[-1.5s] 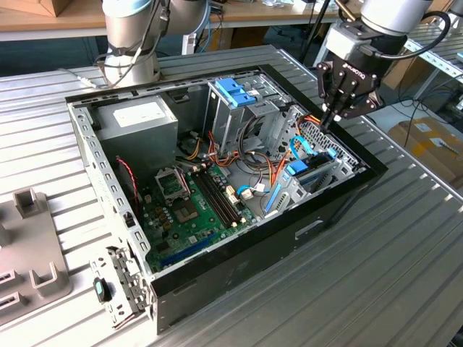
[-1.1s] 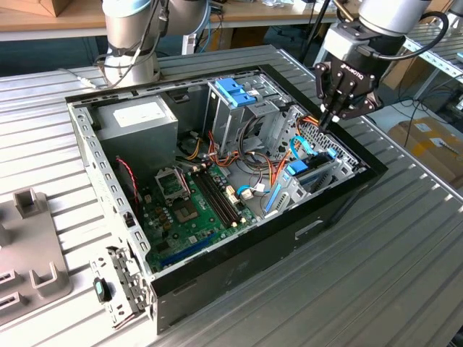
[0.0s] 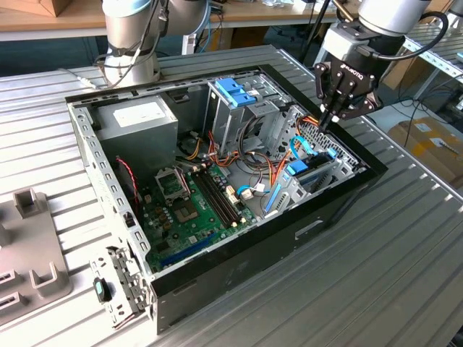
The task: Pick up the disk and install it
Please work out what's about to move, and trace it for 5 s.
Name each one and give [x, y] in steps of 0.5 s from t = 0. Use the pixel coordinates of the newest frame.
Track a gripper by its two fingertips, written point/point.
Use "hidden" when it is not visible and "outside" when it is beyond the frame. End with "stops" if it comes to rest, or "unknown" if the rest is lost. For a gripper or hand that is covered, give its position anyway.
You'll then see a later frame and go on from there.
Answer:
black SATA power cable plug: [321, 131] [322, 135] [322, 139] [323, 141] [323, 142] [322, 142] [322, 143] [321, 144] [320, 145] stops
black two-finger gripper: [320, 130]/[323, 133] [320, 134]/[324, 137] [321, 138]/[325, 141] [321, 140]/[325, 143] [321, 141]/[325, 144] [321, 141]/[324, 144] [320, 142]/[324, 145] [320, 143]/[323, 146] [319, 144]/[323, 147] stops

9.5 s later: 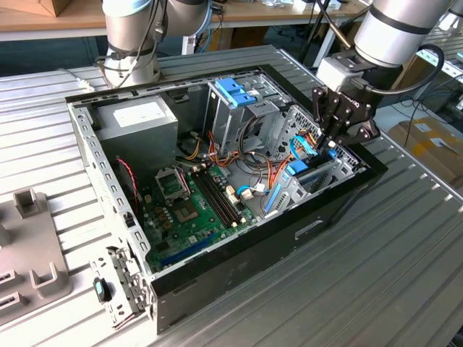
black two-finger gripper: [317, 151]/[320, 154] [317, 151]/[320, 154] [316, 152]/[320, 155] [316, 153]/[319, 156] [315, 153]/[319, 156] [315, 153]/[319, 156] [314, 152]/[320, 158] [312, 149]/[322, 159] [315, 143]/[325, 154] [316, 139]/[327, 150] [315, 139]/[326, 150]

